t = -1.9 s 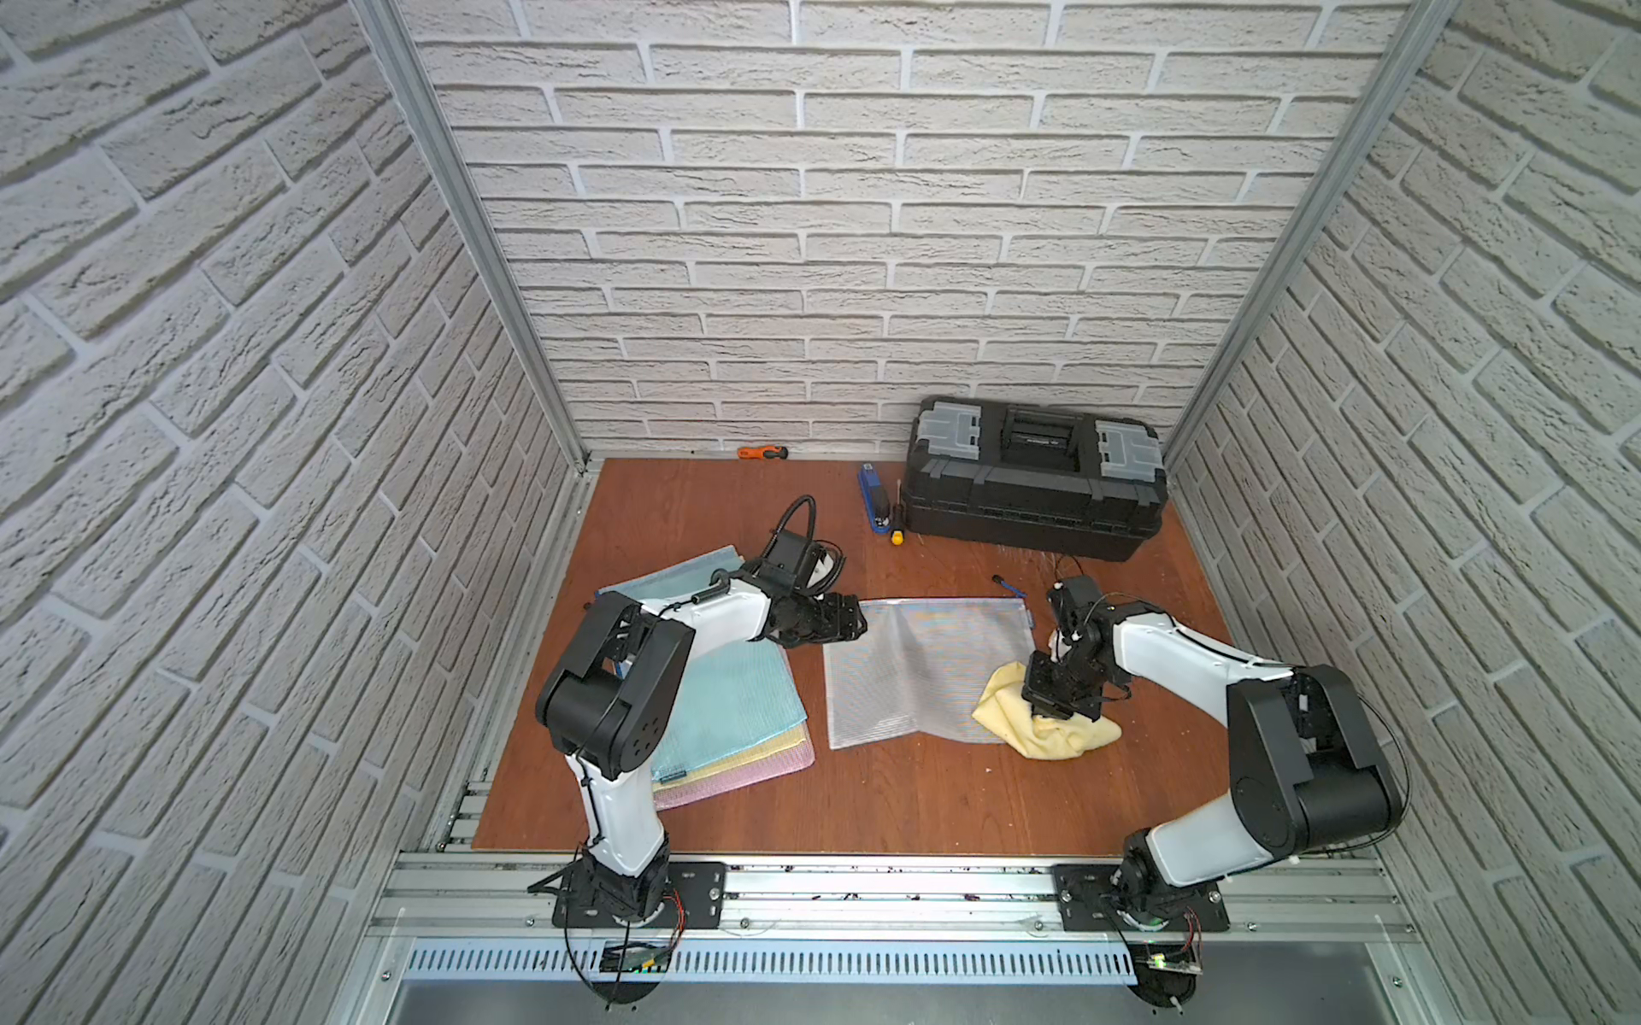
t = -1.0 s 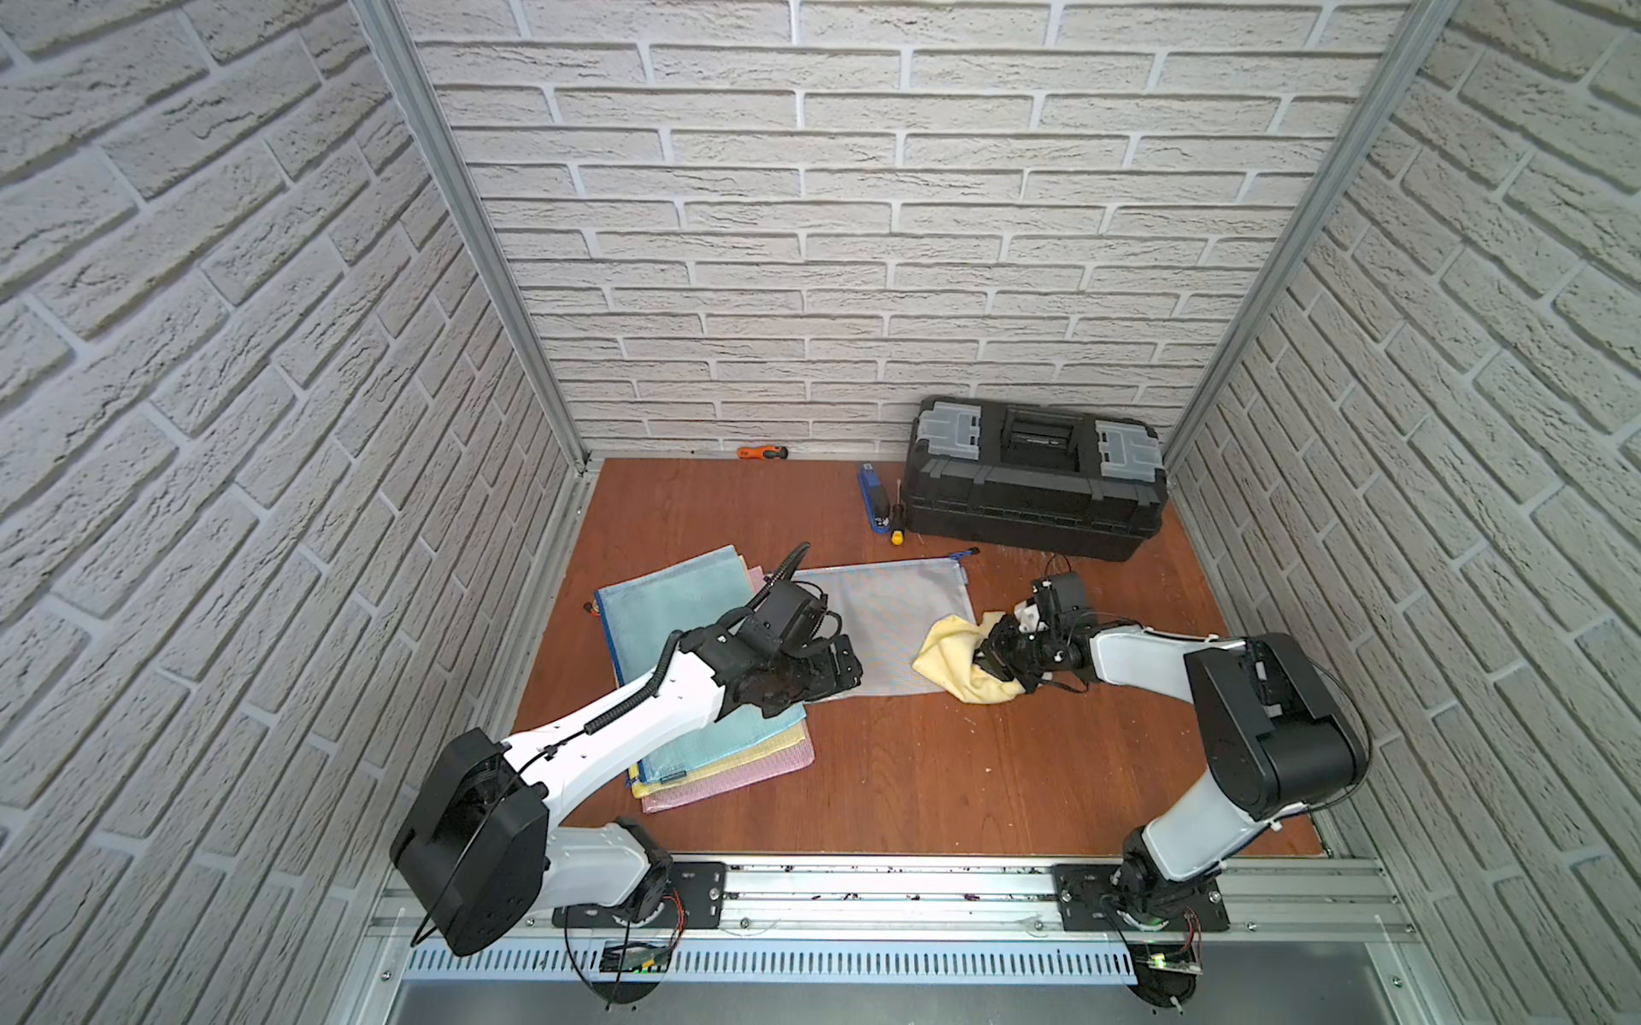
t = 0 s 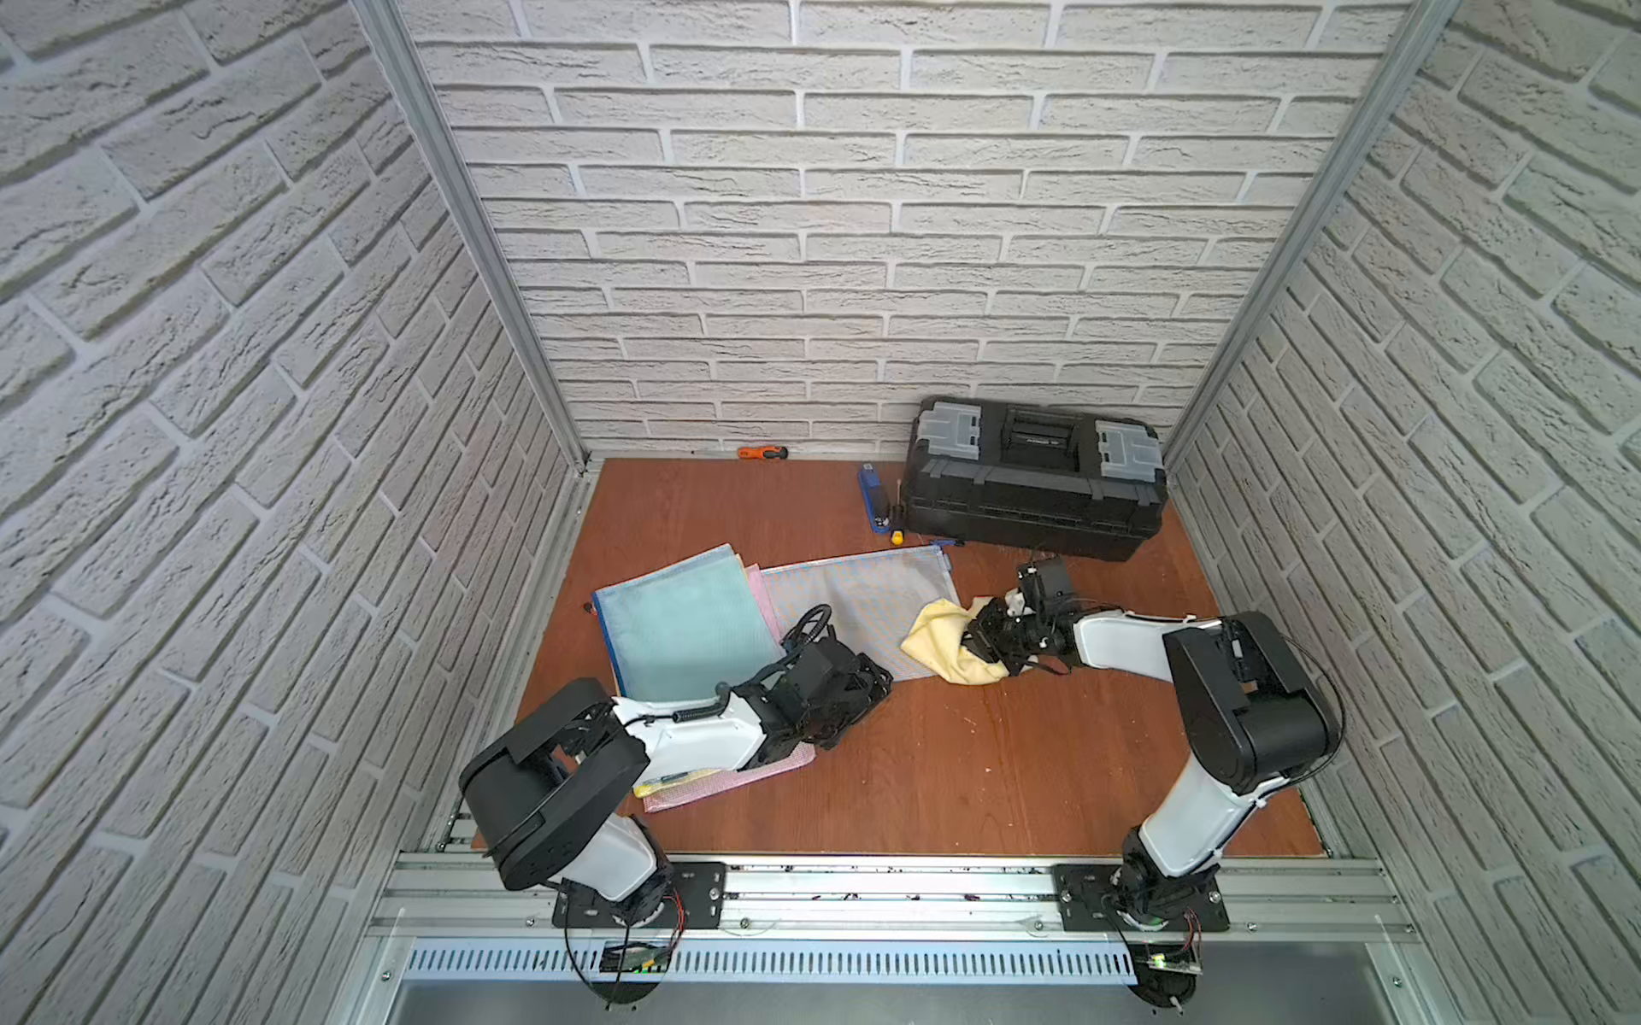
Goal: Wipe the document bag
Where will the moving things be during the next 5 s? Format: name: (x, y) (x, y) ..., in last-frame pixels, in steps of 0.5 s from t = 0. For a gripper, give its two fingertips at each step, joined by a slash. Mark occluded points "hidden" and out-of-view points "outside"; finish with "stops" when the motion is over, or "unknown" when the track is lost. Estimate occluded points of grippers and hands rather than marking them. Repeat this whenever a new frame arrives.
translucent white document bag: (859, 618) (859, 615) (872, 606) (876, 588) (851, 555) (772, 512) (741, 517) stops
robot's left gripper: (850, 713)/(888, 677) (835, 687)/(860, 659) (852, 659)/(856, 654) (873, 626)/(873, 626) (778, 539)/(778, 539) (731, 508)/(732, 508) (663, 536)/(716, 511) (617, 669)/(672, 630) (607, 729)/(666, 683) (630, 736)/(670, 701) (622, 709)/(660, 677)
robot's right gripper: (958, 642)/(958, 642) (959, 643)/(959, 643) (964, 646)/(964, 646) (970, 637)/(974, 641) (991, 611)/(994, 613) (993, 619)/(995, 621) (979, 620)/(981, 622) (920, 600)/(920, 601) (888, 591)/(889, 591) (885, 594)/(885, 594) (874, 591)/(874, 591)

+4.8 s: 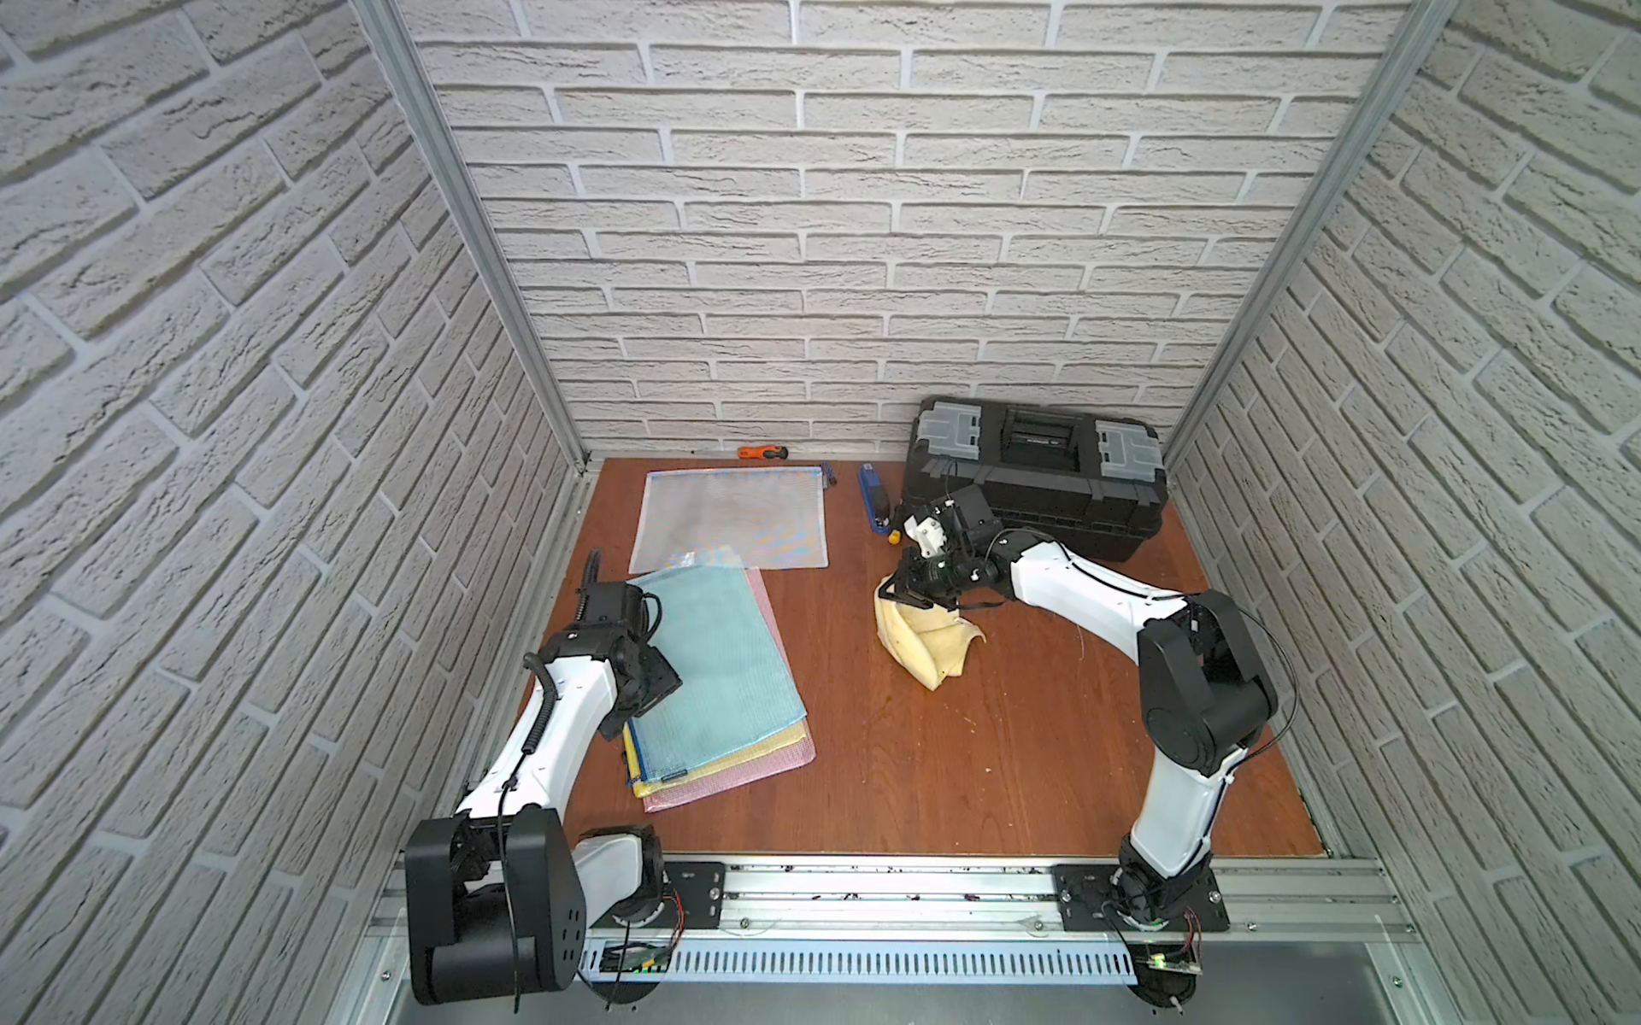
yellow cloth: (926, 638) (924, 636) (923, 637) (923, 640) (923, 641) (923, 641) (923, 641) (932, 634) (1034, 621) (1057, 620) (1019, 633)
blue document bag: (703, 664) (703, 664) (703, 664) (711, 660) (717, 652) (722, 646) (726, 641) (760, 634) (863, 614) (971, 620) (970, 653)
pink document bag: (710, 687) (710, 687) (710, 687) (716, 681) (726, 673) (734, 667) stops
robot's left gripper: (621, 719)/(661, 688) (627, 702)/(664, 672) (616, 704)/(657, 673) (626, 695)/(658, 671) (638, 682)/(655, 669) (653, 677)/(653, 677) (649, 646)/(649, 646) (689, 651)/(689, 651) (869, 615)/(870, 614) (1003, 612)/(1004, 611) (943, 665)/(981, 642)
robot's right gripper: (880, 594)/(881, 594) (869, 596)/(870, 596) (870, 599)/(871, 599) (874, 605)/(874, 606) (875, 608)/(876, 609) (880, 614)/(881, 614) (884, 610)/(884, 610) (904, 609)/(905, 609) (1045, 555)/(1046, 555) (1079, 550)/(1080, 550) (1062, 553)/(1062, 553)

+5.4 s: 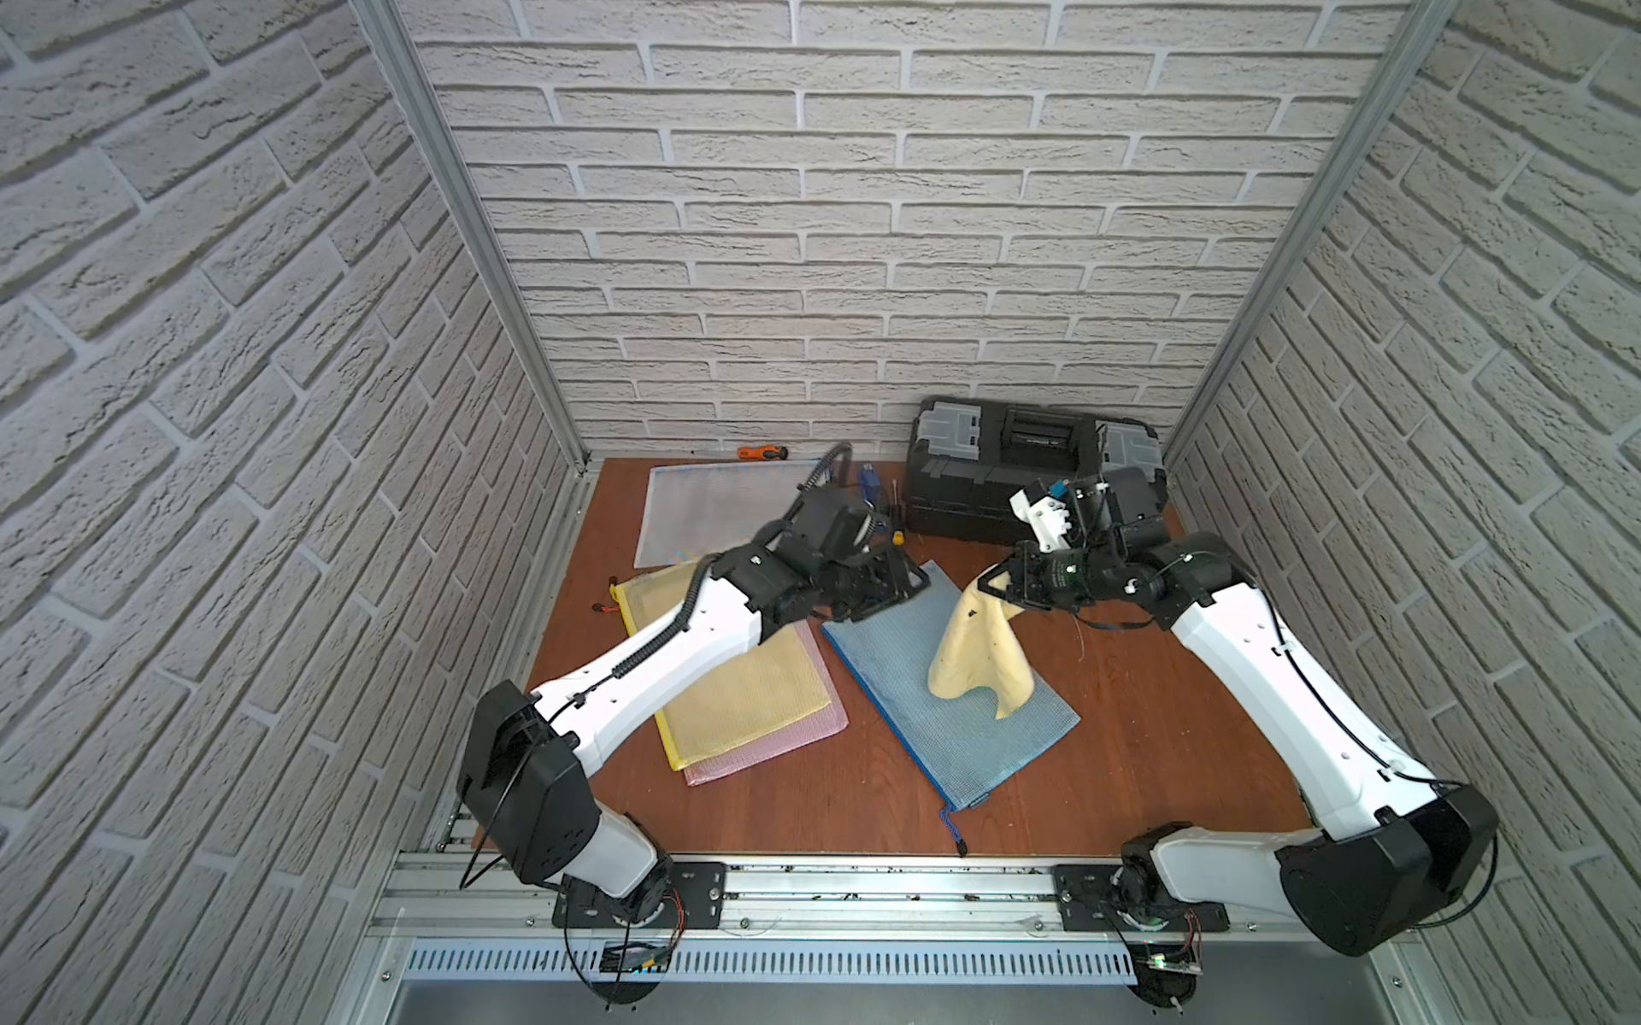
yellow cloth: (982, 646) (933, 656) (944, 661) (951, 665) (944, 663) (894, 644) (901, 662) (907, 680) (985, 702) (940, 716) (951, 730)
robot's left gripper: (896, 594)/(924, 581) (851, 572)/(851, 571) (853, 603)/(854, 602) (843, 619)/(843, 619) stops
robot's right gripper: (983, 583)/(983, 583) (958, 633)/(958, 633) (964, 660)/(1014, 668) (925, 657)/(982, 654) (949, 660)/(949, 660) (872, 639)/(873, 639) (945, 596)/(945, 596) (906, 641)/(907, 641) (974, 700)/(974, 700) (988, 698)/(989, 698) (937, 718)/(938, 719)

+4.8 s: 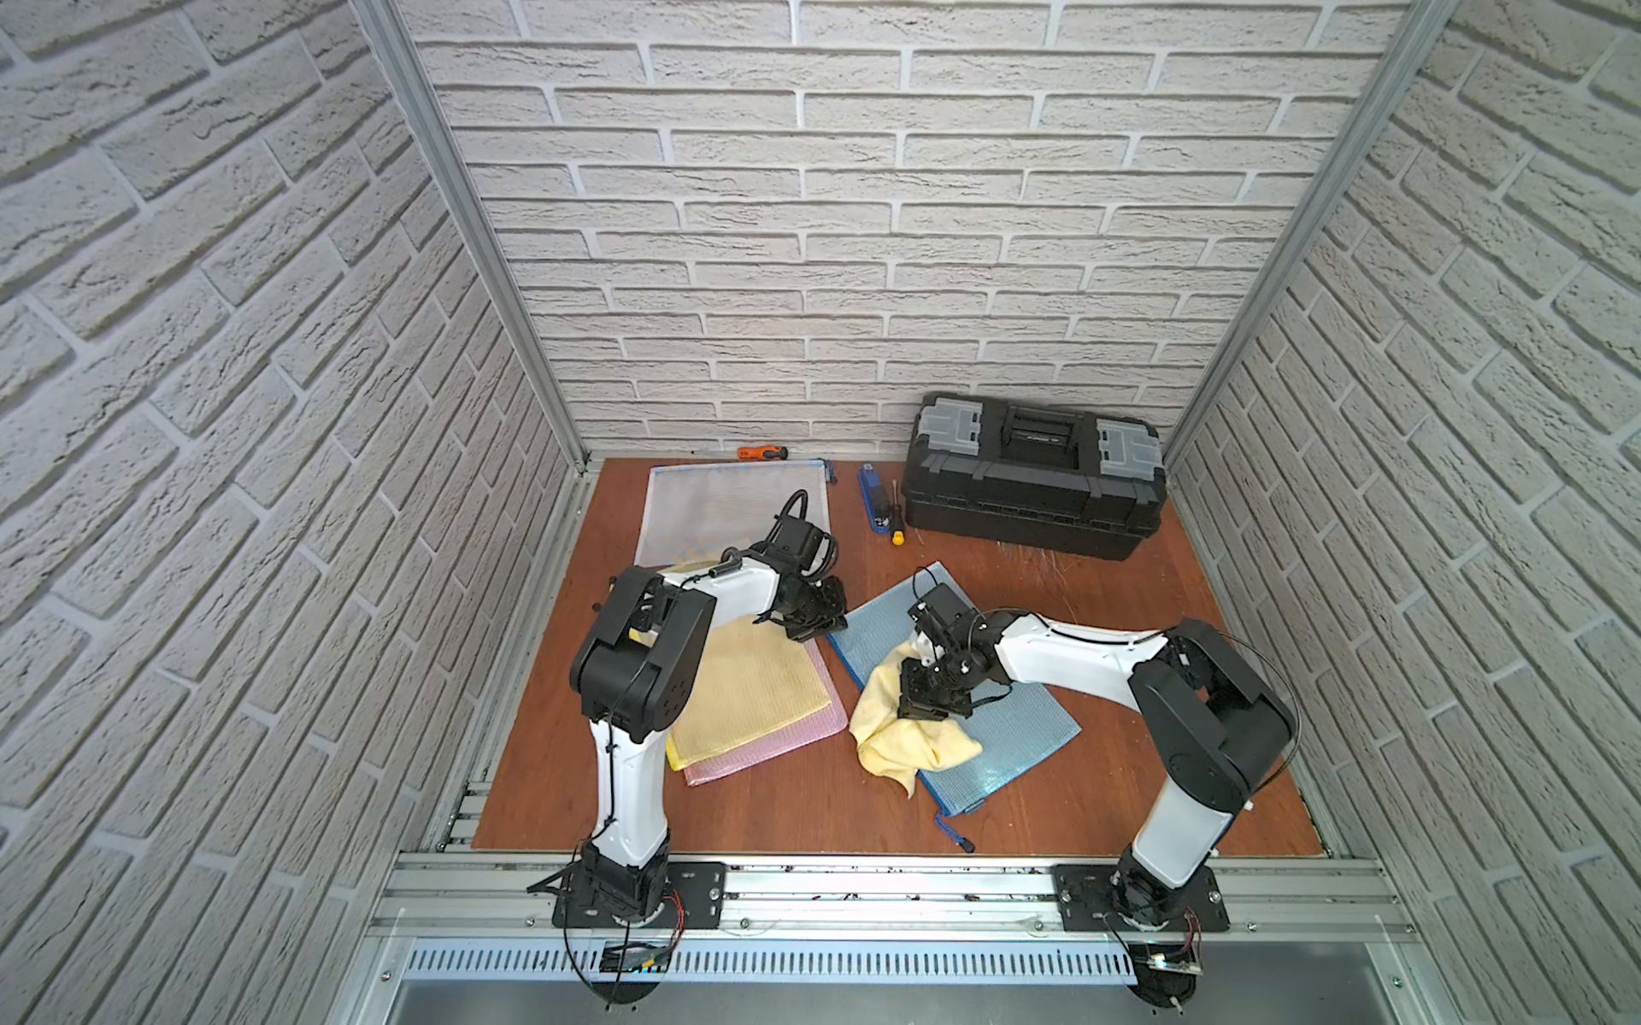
yellow cloth: (910, 725) (1006, 729) (997, 722) (940, 747) (987, 732) (1005, 732) (1002, 730) (1004, 731) (1007, 733) (1023, 655) (1076, 637)
blue document bag: (951, 687) (951, 679) (948, 687) (943, 705) (946, 694) (939, 693) (940, 689) (940, 680) (934, 668) (838, 565) (878, 606)
robot's left gripper: (846, 627)/(847, 627) (848, 629)/(848, 628) (849, 629)/(850, 629) (850, 629)/(850, 629) (851, 630)/(852, 630) (813, 626)/(857, 608) (813, 644)/(846, 630) (836, 636)/(845, 631) (855, 605)/(855, 604) (813, 482)/(814, 482) (961, 568)/(962, 568)
robot's right gripper: (904, 714)/(904, 714) (1023, 718)/(1023, 718) (990, 714)/(991, 715) (925, 733)/(925, 733) (1009, 715)/(1009, 715) (998, 723)/(998, 723) (996, 722)/(997, 722) (997, 722)/(997, 722) (1002, 721)/(1003, 721) (1034, 628)/(1034, 628) (1077, 620)/(1077, 621)

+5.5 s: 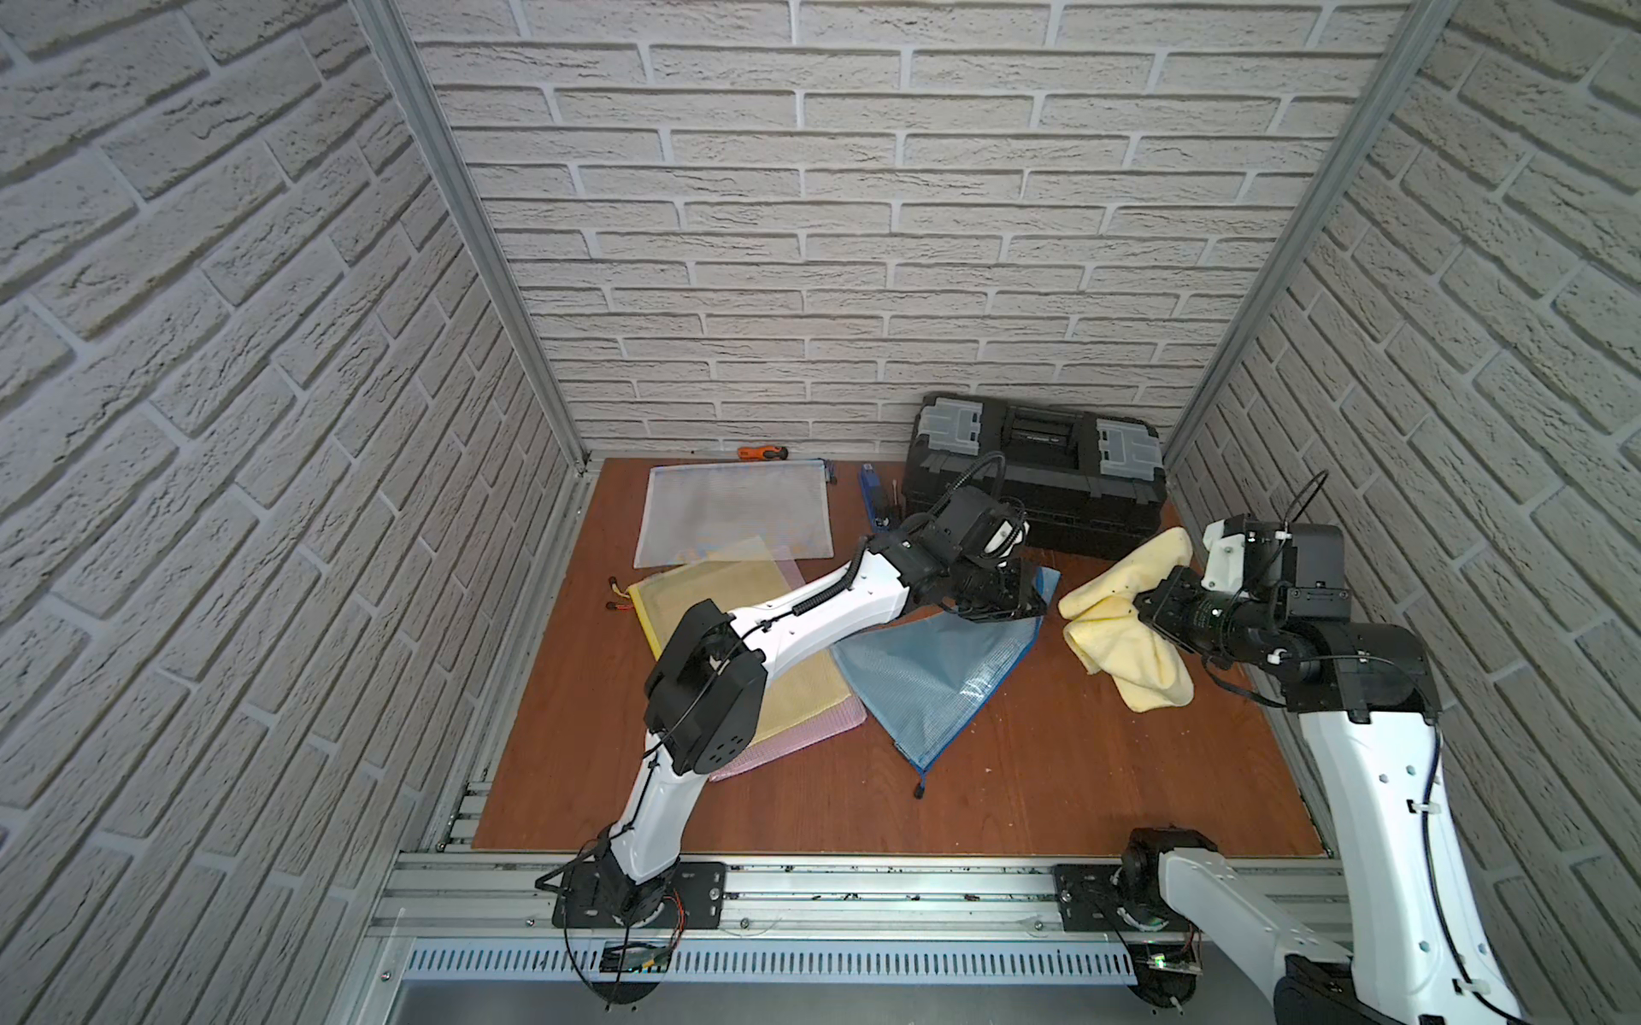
yellow cloth: (1128, 623) (1105, 623) (956, 625) (887, 633) (938, 630) (1000, 607) (936, 702) (1041, 666) (920, 735) (987, 664) (934, 641)
robot's left gripper: (1045, 613)/(1049, 612) (963, 629)/(1011, 618) (857, 621)/(857, 621) (846, 651)/(846, 650) stops
robot's right gripper: (1141, 600)/(1142, 601) (1116, 601)/(1116, 601) (956, 601)/(956, 601) (878, 610)/(878, 610) (937, 620)/(938, 620) (990, 597)/(990, 598) (928, 693)/(929, 693) (1037, 649)/(1037, 650) (911, 723)/(911, 723) (984, 638)/(984, 638) (887, 642)/(887, 642)

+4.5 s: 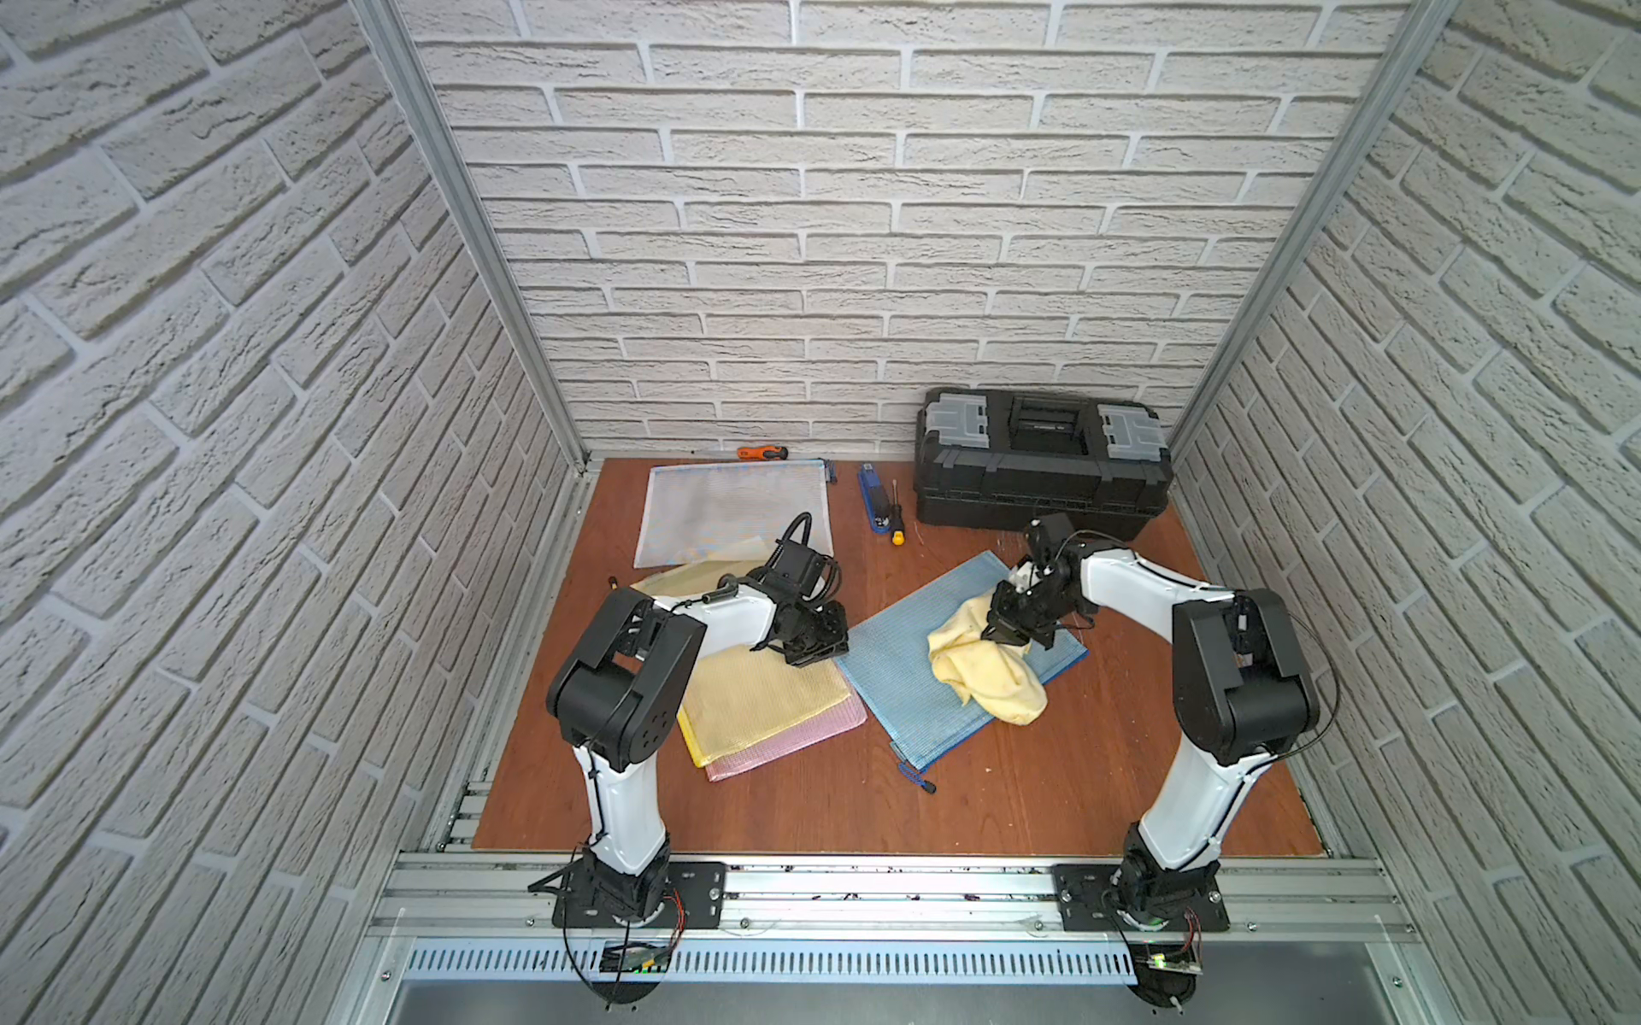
yellow cloth: (987, 664) (934, 641) (954, 634) (1023, 644) (1018, 651) (1018, 651) (1018, 651) (1019, 646) (1028, 625) (1036, 625) (1036, 641)
blue document bag: (959, 659) (962, 661) (963, 661) (956, 663) (949, 666) (951, 665) (955, 662) (951, 646) (889, 592) (781, 529) (749, 505)
robot's left gripper: (848, 650)/(848, 650) (853, 653)/(853, 653) (853, 653)/(854, 652) (837, 642)/(888, 627) (859, 708)/(920, 699) (871, 734)/(919, 713) (881, 719)/(910, 704) (907, 691)/(908, 691) (820, 595)/(820, 595) (706, 527)/(707, 527) (654, 512)/(706, 501)
robot's right gripper: (984, 638)/(984, 638) (887, 642)/(887, 642) (976, 601)/(976, 602) (1020, 643)/(1020, 644) (1017, 644)/(1018, 644) (1017, 644)/(1018, 645) (1017, 644)/(1018, 645) (1017, 644)/(1017, 645) (1044, 582)/(1044, 582) (1044, 605)/(1045, 605) (1044, 613)/(1044, 614)

